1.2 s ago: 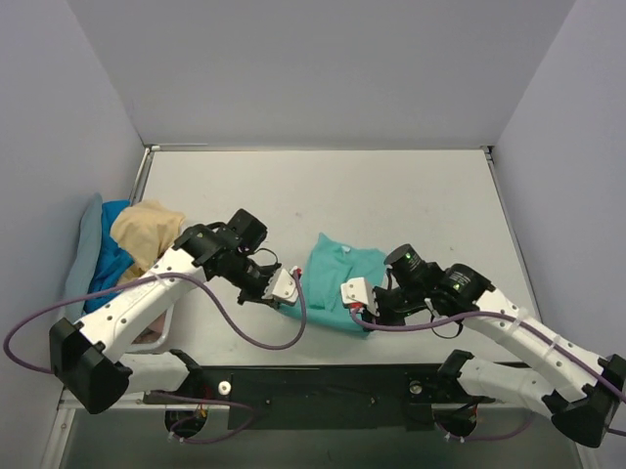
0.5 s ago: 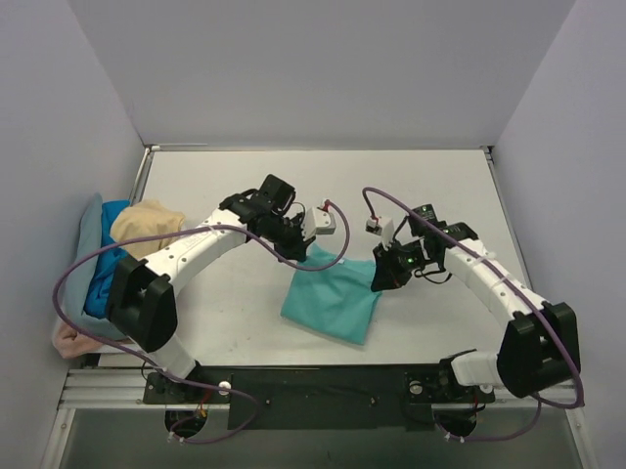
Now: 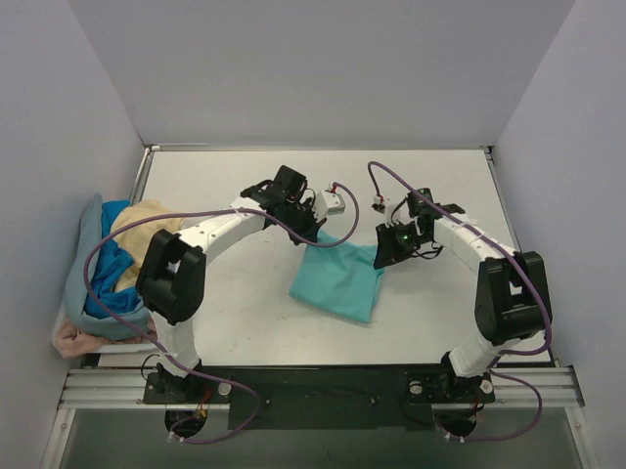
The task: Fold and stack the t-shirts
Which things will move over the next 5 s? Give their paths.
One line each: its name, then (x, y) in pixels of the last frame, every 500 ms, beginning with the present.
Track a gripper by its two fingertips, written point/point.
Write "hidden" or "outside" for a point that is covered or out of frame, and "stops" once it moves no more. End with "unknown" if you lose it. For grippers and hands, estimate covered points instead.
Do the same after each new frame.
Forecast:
teal t-shirt: (340, 277) (340, 272) (340, 271) (340, 265) (342, 258) (342, 257) (345, 257) (346, 256) (367, 238) (417, 209) (458, 193)
robot's left gripper: (316, 241)/(316, 241) (319, 215)/(325, 225) (323, 241)/(325, 244) (322, 239)/(324, 242) (319, 212)/(324, 216) (311, 263)/(315, 267) (301, 271)/(307, 276) (298, 254)/(306, 260) (286, 248)/(295, 254) (271, 240)/(280, 245) (263, 234)/(272, 240)
robot's right gripper: (374, 267)/(376, 266) (388, 245)/(395, 243) (368, 255)/(370, 254) (378, 255)/(380, 256) (383, 230)/(385, 231) (355, 290)/(357, 291) (377, 278)/(388, 280) (376, 256)/(388, 261) (386, 239)/(388, 240) (448, 203)/(450, 204) (491, 192)/(494, 192)

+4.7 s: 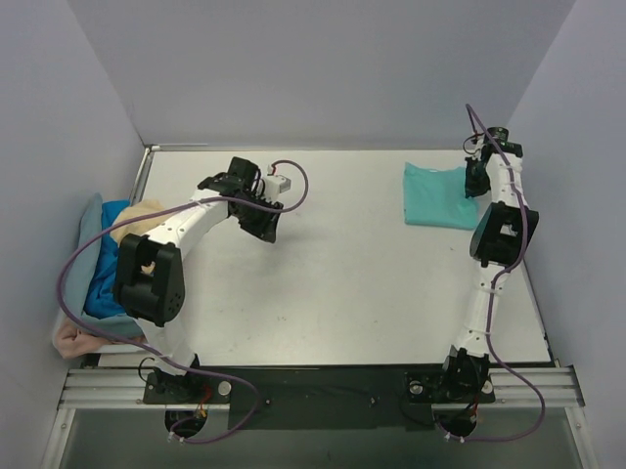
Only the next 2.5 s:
teal t-shirt: (443, 197) (471, 189) stops
robot's left gripper: (266, 235)/(275, 241) (261, 233)/(271, 239) (261, 233)/(270, 239) (245, 250)/(256, 258) (228, 274)/(242, 282) (221, 267)/(236, 272)
robot's right gripper: (468, 197)/(471, 197) (496, 185)/(498, 185) (474, 181)/(509, 182) (438, 203)/(475, 205) (418, 271)/(451, 275) (421, 269)/(454, 276)

